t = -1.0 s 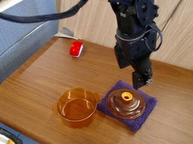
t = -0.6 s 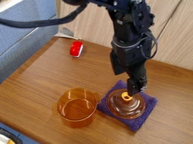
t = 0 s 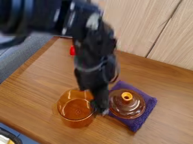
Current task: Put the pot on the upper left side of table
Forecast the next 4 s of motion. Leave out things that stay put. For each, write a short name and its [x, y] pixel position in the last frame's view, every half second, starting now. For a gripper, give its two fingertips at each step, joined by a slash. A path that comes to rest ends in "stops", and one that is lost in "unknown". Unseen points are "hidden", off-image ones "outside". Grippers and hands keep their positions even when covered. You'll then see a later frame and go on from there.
amber transparent pot: [77, 107] [77, 107] [77, 107] [70, 102] [67, 79] [81, 67] [92, 61] [93, 63] [93, 63]
black robot gripper: [82, 90]/[96, 113] [73, 111]/[83, 132] [78, 128]/[81, 131] [72, 121]/[74, 123] [72, 95]/[74, 97] [85, 80]/[87, 82] [95, 71]/[97, 73] [94, 71]/[99, 76] [92, 66]/[101, 77]

